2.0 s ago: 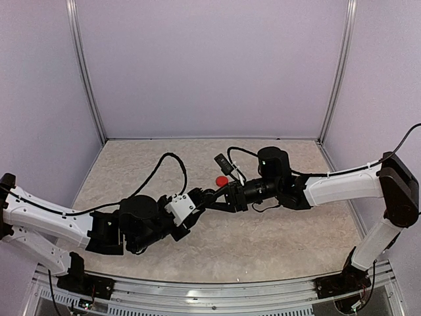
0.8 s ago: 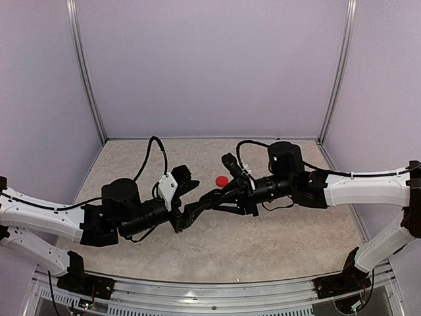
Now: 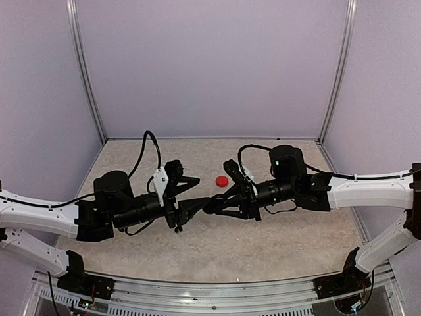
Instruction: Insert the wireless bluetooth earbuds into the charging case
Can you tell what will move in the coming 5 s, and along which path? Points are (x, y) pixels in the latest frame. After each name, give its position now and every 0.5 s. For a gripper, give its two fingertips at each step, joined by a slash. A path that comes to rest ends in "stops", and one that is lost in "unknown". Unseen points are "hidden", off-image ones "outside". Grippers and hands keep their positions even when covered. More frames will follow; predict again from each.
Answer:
black charging case: (214, 204) (214, 201) (214, 203) (214, 203) (215, 203) (216, 203) (215, 202) (221, 198) stops
robot's left gripper: (199, 181)/(209, 199) (204, 188)/(213, 204) (194, 175)/(204, 188) (191, 177)/(199, 194) (207, 192)/(212, 204) (209, 195)/(211, 198) (208, 193)/(209, 196) (186, 184)/(196, 195) (165, 209)/(173, 212) (167, 225)/(175, 227) (172, 223)/(179, 226)
robot's right gripper: (215, 211)/(215, 205) (216, 210)/(216, 203) (217, 213)/(216, 206) (218, 213)/(217, 206) (218, 214)/(217, 207) (219, 214)/(218, 207) (219, 212)/(218, 205) (225, 206)/(225, 200) stops

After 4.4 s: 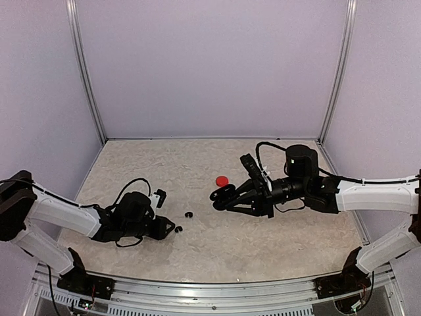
black charging case: (223, 197) (222, 198) (222, 199) (222, 199) (222, 199) (222, 200) (222, 203) (217, 207) (215, 210) stops
black earbud: (178, 229) (178, 229) (179, 229) (181, 230) (182, 230) (185, 219) (193, 210) (204, 213) (208, 212) hidden hidden
robot's left gripper: (166, 223)/(174, 225) (171, 223)/(178, 225) (174, 225)/(179, 227) (178, 229)/(182, 231) (180, 229)/(183, 231) (184, 217)/(185, 218) (188, 209)/(189, 211) (200, 212)/(201, 214) (205, 211)/(206, 213) (208, 213)/(209, 215) (205, 210)/(209, 218)
robot's right gripper: (227, 206)/(226, 201) (227, 208)/(226, 202) (227, 208)/(226, 202) (227, 208)/(226, 203) (227, 208)/(226, 203) (227, 209)/(226, 203) (228, 212)/(226, 205) (222, 219)/(220, 212) (219, 221)/(217, 214) stops

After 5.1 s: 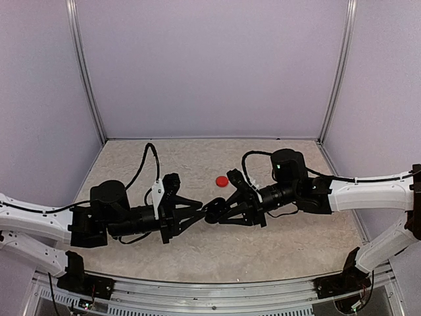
black charging case: (215, 210) (215, 209) (218, 206) (221, 210) (224, 205) stops
black earbud: hidden (189, 215) (189, 215) (189, 214) (192, 212) (199, 207) (198, 205) hidden hidden hidden (190, 201)
robot's left gripper: (202, 205)/(205, 214) (174, 190)/(181, 195) (167, 204)/(173, 206) (180, 211)/(184, 212) (184, 213)/(188, 214) (190, 205)/(196, 207) (189, 198)/(201, 202) (191, 196)/(204, 200) (190, 200)/(205, 206) (180, 204)/(194, 210) (170, 201)/(182, 208)
robot's right gripper: (219, 221)/(217, 214) (220, 218)/(218, 211) (223, 216)/(222, 210) (226, 219)/(225, 213) (228, 214)/(227, 208) stops

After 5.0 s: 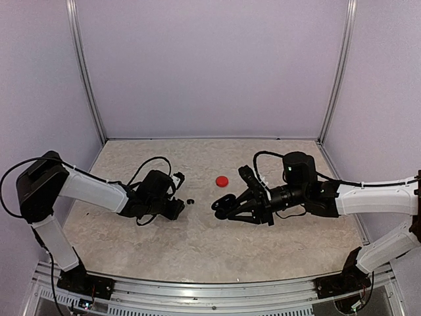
black earbud: (190, 201) (190, 201) (190, 201) (190, 201) (191, 201) (191, 202) (191, 202) (195, 198) (201, 193) (212, 197) (219, 199)
robot's left gripper: (171, 200)/(183, 207) (181, 182)/(190, 186) (182, 192)/(190, 196) (183, 194)/(190, 198) (186, 197)/(192, 200) (188, 198)/(192, 200) (191, 200)/(192, 200) (188, 187)/(189, 188) (190, 171)/(191, 172) (211, 197)/(212, 198) (218, 196)/(218, 196)
robot's right gripper: (229, 216)/(228, 209) (229, 216)/(228, 210) (229, 216)/(228, 210) (228, 216)/(228, 210) (229, 216)/(228, 210) (229, 216)/(228, 210) (229, 216)/(228, 210) (229, 215)/(229, 209) (229, 213)/(227, 207) (224, 212)/(222, 205) (219, 215)/(218, 208)

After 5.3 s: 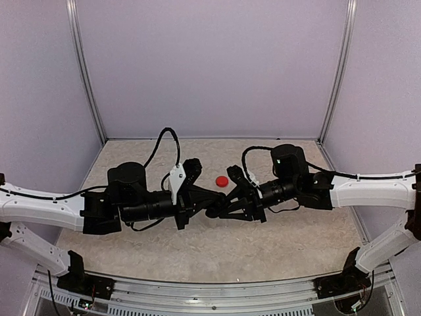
robot's left gripper: (218, 196)/(218, 196) (221, 196)/(221, 197) (220, 197)/(220, 197) (219, 199)/(220, 199) (222, 200)/(222, 200) (222, 200)/(223, 203) (220, 200)/(223, 209) (209, 193)/(212, 202) (215, 201)/(217, 207) (218, 202)/(219, 206) (220, 206)/(221, 208)

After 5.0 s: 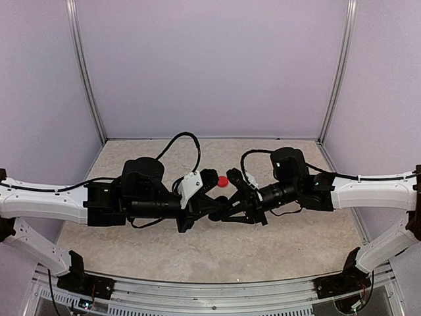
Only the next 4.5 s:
black charging case: (219, 209) (216, 206) (216, 205) (218, 201) (220, 196) (223, 191) (225, 199) (223, 195) (222, 193) (222, 192)
robot's left gripper: (220, 206)/(221, 208) (195, 172)/(207, 208) (194, 185)/(207, 218) (210, 199)/(219, 235) (212, 201)/(218, 239) (197, 185)/(213, 221) (171, 162)/(198, 182) (169, 163)/(197, 179) (167, 166)/(195, 181) (164, 165)/(192, 177)
robot's right gripper: (221, 218)/(220, 212) (220, 216)/(218, 209) (220, 215)/(218, 208) (221, 215)/(219, 207) (220, 214)/(219, 206) (224, 200)/(224, 194) (227, 200)/(229, 199) (222, 198)/(224, 198) (220, 194)/(223, 195) (218, 189)/(227, 195)

